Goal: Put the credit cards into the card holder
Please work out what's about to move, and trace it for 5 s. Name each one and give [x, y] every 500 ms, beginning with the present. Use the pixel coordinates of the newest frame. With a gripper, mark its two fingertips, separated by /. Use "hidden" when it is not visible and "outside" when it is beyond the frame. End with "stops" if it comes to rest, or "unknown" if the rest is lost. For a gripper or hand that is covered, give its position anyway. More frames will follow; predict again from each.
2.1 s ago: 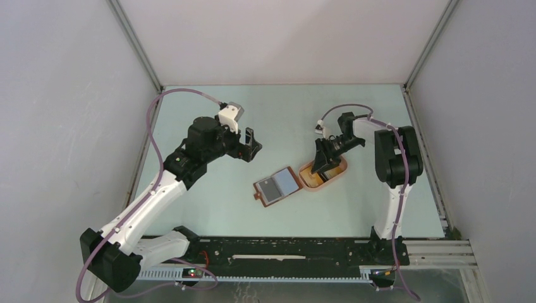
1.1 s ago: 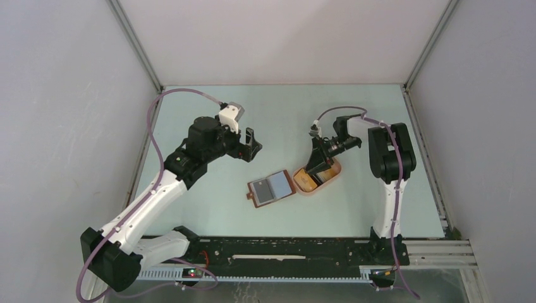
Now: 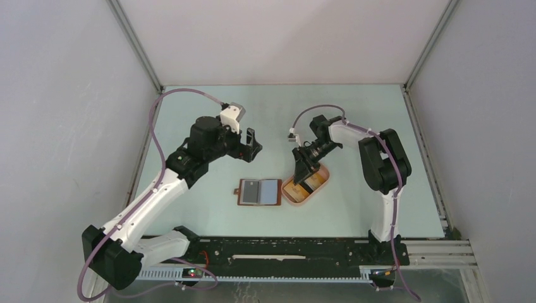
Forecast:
pink oval tray: [306, 184] [306, 184] [311, 179] [316, 176] [322, 173] stops
orange credit card: [296, 191] [296, 191] [301, 186] [306, 181] [311, 176] stops
robot's left gripper: [242, 137]/[261, 146] [243, 138]/[261, 146] [244, 141]/[261, 148] [251, 146]/[266, 153] [280, 167]/[294, 166] [291, 181]/[303, 178] [296, 179]/[304, 177] [298, 180]/[303, 179] stops
robot's right gripper: [295, 183]/[298, 182] [302, 181]/[307, 178] [325, 164]/[325, 164] [331, 160]/[335, 158] [315, 168]/[321, 167] [314, 172]/[321, 171] [313, 172]/[322, 171] [314, 170]/[323, 168] [311, 172]/[319, 171] stops

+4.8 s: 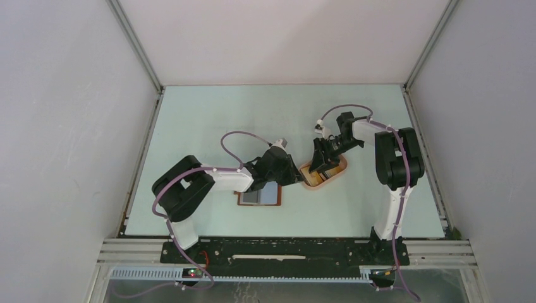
robot's left gripper: [302, 180]/[304, 179] [303, 179]/[304, 178] [303, 179]/[304, 178] [303, 179]/[304, 179] [301, 179]/[304, 178] [300, 176]/[307, 174] [298, 158]/[306, 157] [295, 157]/[304, 159] [297, 161]/[305, 163] [302, 163]/[309, 164] [311, 164]/[313, 164]
robot's right gripper: [309, 171]/[316, 173] [310, 167]/[314, 171] [311, 169]/[314, 171] [312, 171]/[313, 171] [314, 170]/[314, 170] [317, 168]/[317, 168] [317, 165]/[317, 165] stops

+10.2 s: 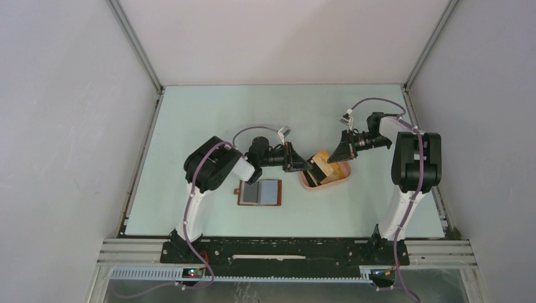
orange credit card: [325, 163] [329, 161] [324, 161] [305, 171] [280, 182] [271, 180] [267, 189] stops
robot's left gripper: [312, 167]/[312, 167] [306, 166]/[310, 165] [290, 151]/[296, 153] [237, 160]/[256, 165] [231, 182]/[247, 179] [230, 187]/[245, 183] [230, 191]/[243, 187] [234, 194]/[243, 191] [237, 194]/[243, 192] stops
robot's right gripper: [329, 161]/[329, 161] [332, 159]/[332, 159] [336, 153]/[336, 153] [303, 178]/[303, 178] [281, 187]/[281, 187] [273, 179]/[273, 179] [269, 190]/[269, 190] stops

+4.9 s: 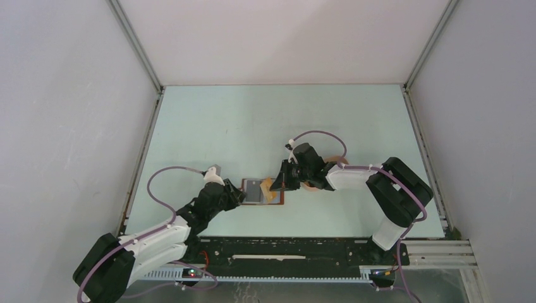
robot's right gripper: [271, 189]/[271, 189] [272, 189]/[272, 189] [270, 189]/[270, 189] [267, 188]/[267, 188] [267, 188]/[267, 188] [266, 188]/[266, 188] [267, 188]/[267, 188] [269, 188]/[269, 188] [270, 186]/[270, 186] [266, 187]/[266, 187] [260, 190]/[265, 190]

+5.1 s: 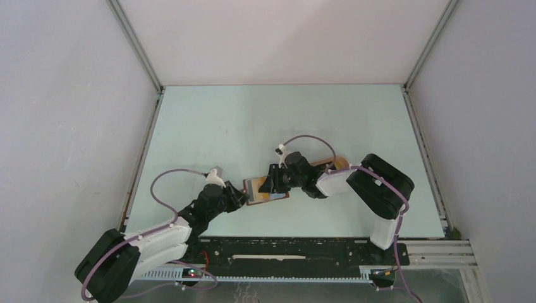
brown open card holder: [266, 189] [262, 191] [260, 195] [259, 200] stops
orange credit card: [262, 189] [255, 192] [251, 195] [249, 198] stops
robot's left gripper: [245, 197]/[248, 196] [244, 198]/[247, 197] [240, 199]/[245, 197] [239, 199]/[245, 197] [233, 200]/[244, 197] [237, 190]/[249, 189] [269, 176]/[279, 178] [290, 167]/[299, 165] [295, 174]/[301, 171] [302, 172]/[302, 172] [303, 167]/[303, 167]
robot's right gripper: [259, 191]/[264, 190] [253, 195]/[260, 192] [248, 204]/[257, 196] [250, 212]/[257, 202] [267, 220]/[265, 206] [293, 191]/[288, 172] [314, 169]/[319, 154] [313, 165]/[320, 160] stops

